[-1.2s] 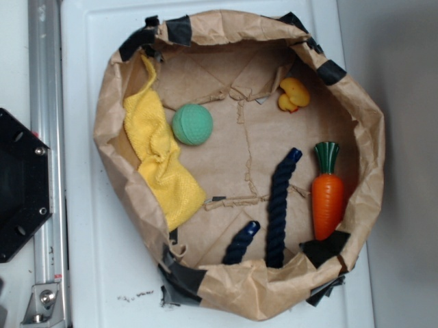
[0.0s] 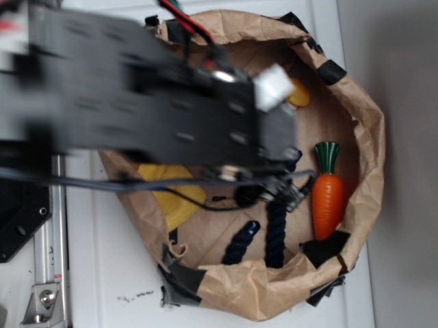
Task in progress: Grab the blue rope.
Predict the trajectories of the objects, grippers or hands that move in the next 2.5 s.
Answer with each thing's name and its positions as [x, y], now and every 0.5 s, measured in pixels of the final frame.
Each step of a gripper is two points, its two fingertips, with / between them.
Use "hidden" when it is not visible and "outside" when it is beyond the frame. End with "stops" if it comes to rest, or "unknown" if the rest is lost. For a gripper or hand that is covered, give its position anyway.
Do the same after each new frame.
dark blue rope: [268, 222] [266, 223] [264, 224] [250, 219] [227, 211] [223, 184]
yellow cloth: [159, 154] [159, 154] [159, 154] [159, 154] [159, 154] [152, 146]
black robot gripper: [241, 118]/[241, 178] [255, 138]/[257, 190] [269, 159]/[273, 203] [259, 165]/[263, 197] [233, 161]/[235, 179] [259, 123]/[260, 142]

